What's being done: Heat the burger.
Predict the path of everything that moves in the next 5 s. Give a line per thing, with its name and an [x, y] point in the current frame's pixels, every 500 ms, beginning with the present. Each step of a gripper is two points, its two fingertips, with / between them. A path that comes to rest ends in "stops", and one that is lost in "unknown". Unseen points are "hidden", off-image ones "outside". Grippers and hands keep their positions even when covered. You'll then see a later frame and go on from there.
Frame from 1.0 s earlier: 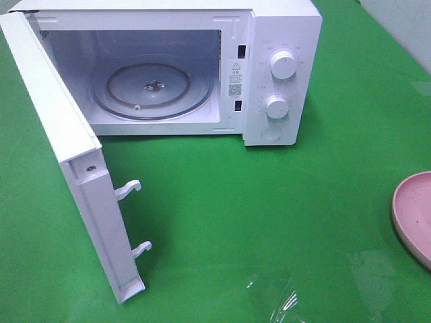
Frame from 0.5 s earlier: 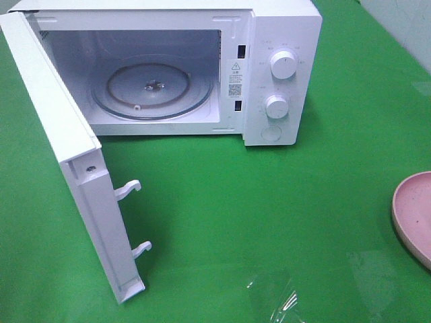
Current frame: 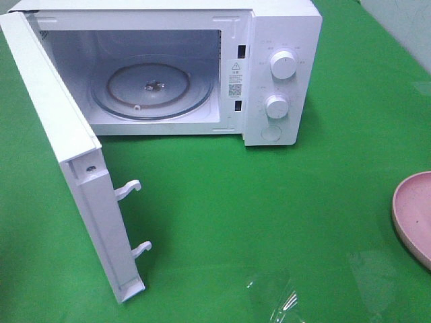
white microwave door: [69, 145] [69, 145] [69, 145] [69, 145] [87, 134] [124, 110] [130, 99] [136, 88] [137, 84] stops
black robot gripper: outside outside outside outside [62, 133]/[70, 161] [119, 127]/[135, 152] [149, 104]/[171, 124] [179, 81]/[206, 96] [204, 79]/[232, 94] [209, 83]/[238, 99] [213, 94]/[242, 112]

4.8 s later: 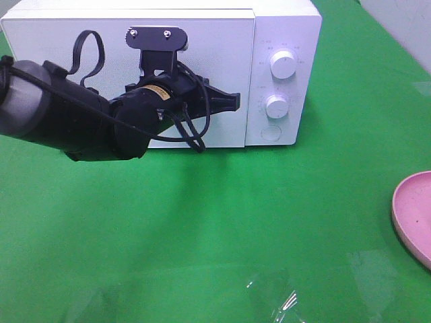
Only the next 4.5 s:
black robot gripper: [209, 85]/[239, 102] [219, 108]/[246, 127] [231, 142]/[245, 171] [160, 132]/[171, 173] [83, 105]/[100, 153] outside outside outside outside outside

